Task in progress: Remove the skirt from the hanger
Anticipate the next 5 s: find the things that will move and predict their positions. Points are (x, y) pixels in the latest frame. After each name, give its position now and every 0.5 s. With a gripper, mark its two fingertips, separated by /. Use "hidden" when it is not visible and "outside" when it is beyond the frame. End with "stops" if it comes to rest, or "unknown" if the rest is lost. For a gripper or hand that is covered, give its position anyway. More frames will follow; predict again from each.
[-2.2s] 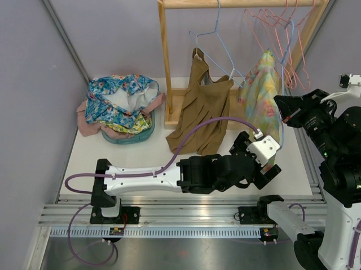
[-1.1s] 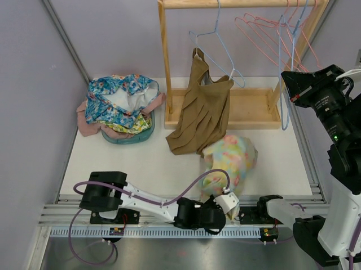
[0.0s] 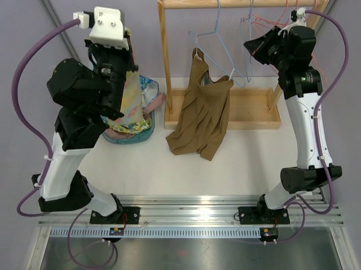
pastel floral skirt: (127, 93) (139, 101) (138, 102) stops
brown pleated skirt: (202, 113) (202, 113) (202, 113) (202, 113) (202, 113) (202, 112) (204, 111) (208, 110) (216, 112) (227, 125) (239, 134)
blue wire hanger: (248, 42) (253, 44) (253, 44) (254, 44) (255, 45) (255, 44) (257, 44) (257, 48) stops
blue wire hanger: (217, 48) (217, 48) (217, 48) (217, 48) (217, 48) (217, 48) (219, 46) (226, 50) (233, 56) (248, 70) (264, 77)
robot's left gripper: (124, 30)/(125, 30) (103, 44)/(103, 44) (99, 86)/(120, 81) (97, 124)/(119, 118) (103, 148)/(124, 143) (103, 148)/(124, 143) (103, 148)/(124, 142) (108, 135)/(130, 131) (166, 95)/(190, 101) (218, 129)/(238, 144) (245, 134)/(256, 144)
robot's right gripper: (247, 44)/(247, 44) (252, 52)/(252, 52) (251, 50)/(259, 57) (259, 44)/(276, 53) (223, 43)/(239, 47) (222, 50)/(229, 52) (218, 49)/(218, 49) (224, 54)/(224, 54) (230, 58)/(230, 58) (248, 77)/(248, 77) (258, 89)/(258, 89)

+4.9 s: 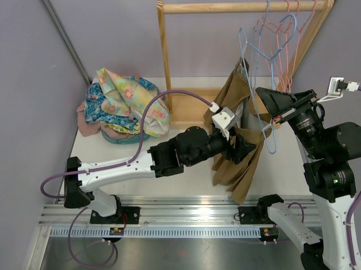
brown pleated skirt: (239, 135) (240, 133) (237, 136) (259, 136) (267, 144) (277, 171) (287, 196) (268, 156) (220, 131) (178, 135) (190, 134)
blue wire hanger: (264, 76) (265, 80) (272, 74) (290, 68) (304, 73) (314, 83) (310, 80) (265, 65) (262, 80) (241, 104) (227, 86)
robot's left gripper: (241, 132)/(255, 146) (251, 142)/(252, 142) (264, 157)/(265, 157) (290, 167)/(290, 168) (288, 176)/(288, 176) (292, 207)/(292, 208) (249, 221)/(249, 221) (227, 153)/(227, 153) (183, 112)/(184, 113) (145, 100)/(146, 100) (142, 116)/(143, 116)
robot's right gripper: (258, 87)/(258, 87) (259, 91)/(259, 91) (266, 87)/(266, 87) (283, 83)/(283, 83) (292, 78)/(292, 78) (302, 61)/(302, 61) (305, 51)/(305, 51) (239, 49)/(239, 49) (241, 87)/(241, 87) (230, 116)/(230, 116) (217, 94)/(217, 94)

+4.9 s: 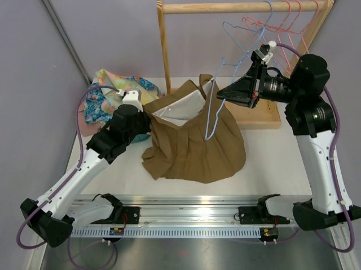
pastel floral skirt: (132, 100) (129, 100) (127, 100) (125, 101) (128, 103) (139, 106) stops
brown pleated skirt: (194, 135) (171, 128) (182, 132) (168, 118) (131, 82) (120, 104) (124, 113) stops
blue wire hanger: (227, 84) (228, 100) (236, 118) (245, 133) (230, 123) (220, 99) (197, 53) (192, 44) (192, 43) (201, 45) (197, 43)
robot's left gripper: (148, 119)/(149, 119) (151, 98)/(152, 98) (159, 84)/(160, 84) (141, 82)/(141, 81) (76, 15)/(76, 15) (108, 86)/(125, 77) (105, 117)/(124, 110) (106, 143)/(126, 137) stops
robot's right gripper: (218, 95)/(218, 95) (222, 110)/(222, 110) (235, 129)/(235, 129) (244, 150)/(244, 150) (225, 142)/(225, 142) (215, 114)/(215, 114) (190, 65)/(190, 65) (184, 50)/(184, 50) (182, 53)/(182, 53) (189, 63)/(194, 76) (235, 122)/(252, 129)

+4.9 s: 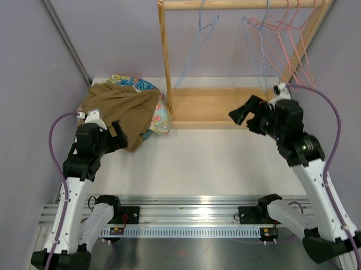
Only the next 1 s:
blue wire hanger: (197, 43) (201, 44) (207, 45)
robot's left gripper: (106, 142)/(126, 137) (112, 142)/(133, 139) (117, 143)/(137, 142)
robot's right gripper: (230, 113)/(247, 120) (263, 145)/(279, 148) (265, 145)/(284, 148)

